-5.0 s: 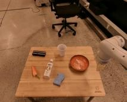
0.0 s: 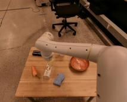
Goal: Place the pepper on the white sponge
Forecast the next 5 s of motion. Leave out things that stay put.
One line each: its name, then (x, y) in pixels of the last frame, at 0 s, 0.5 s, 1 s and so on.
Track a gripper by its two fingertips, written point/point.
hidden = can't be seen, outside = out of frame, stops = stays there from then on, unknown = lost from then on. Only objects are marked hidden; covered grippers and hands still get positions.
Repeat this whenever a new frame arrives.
robot's right gripper: (52, 68)/(44, 60) (49, 68)/(41, 61) (45, 69)/(37, 62) (44, 70)/(36, 64) (43, 71)/(35, 66) (43, 72)/(34, 67) (43, 73)/(34, 69) (42, 75)/(34, 70) (42, 75)/(34, 71) (38, 74)/(28, 71) (37, 72)/(26, 70)

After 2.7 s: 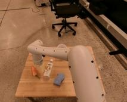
orange pepper with green stem: (35, 72) (35, 72) (35, 72) (35, 72) (35, 72) (35, 72) (37, 72) (39, 72) (41, 72) (42, 72) (44, 72)
clear bottle with white label: (48, 69) (48, 69) (48, 69) (48, 69) (48, 69) (49, 69) (49, 69) (50, 69) (50, 69) (51, 69) (52, 69)
robot's right gripper: (43, 73)/(34, 68) (42, 74)/(34, 69) (42, 75)/(34, 70) (41, 75)/(32, 71) (37, 73)/(27, 71) (37, 71)/(27, 70) (39, 72)/(29, 71) (38, 73)/(32, 73) (36, 73)/(33, 72) (40, 72)/(39, 71) (43, 71)/(42, 71)

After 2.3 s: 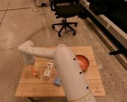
orange pepper with green stem: (35, 72) (36, 72) (38, 72) (40, 72) (42, 72) (44, 72) (45, 72) (47, 72) (49, 72) (51, 72) (52, 72)
clear bottle with white label: (48, 69) (49, 69) (50, 69) (50, 69) (51, 69) (51, 69) (52, 69) (53, 69) (53, 69) (54, 69) (54, 68)
robot's right gripper: (37, 72)/(26, 70) (38, 72)/(28, 70) (39, 73)/(30, 72) (37, 73)/(33, 73) (39, 72)/(37, 72) (41, 71)/(39, 71) (46, 71)/(44, 71) (46, 71)/(45, 70) (46, 67)/(44, 67) (51, 69)/(49, 68) (53, 71)/(52, 70)

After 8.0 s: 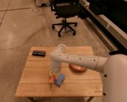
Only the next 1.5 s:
orange pepper with green stem: (53, 80) (54, 79) (56, 79) (58, 78)
robot's right gripper: (55, 79)/(51, 77) (56, 77)/(55, 76) (59, 78)/(56, 76) (63, 80)/(54, 75)

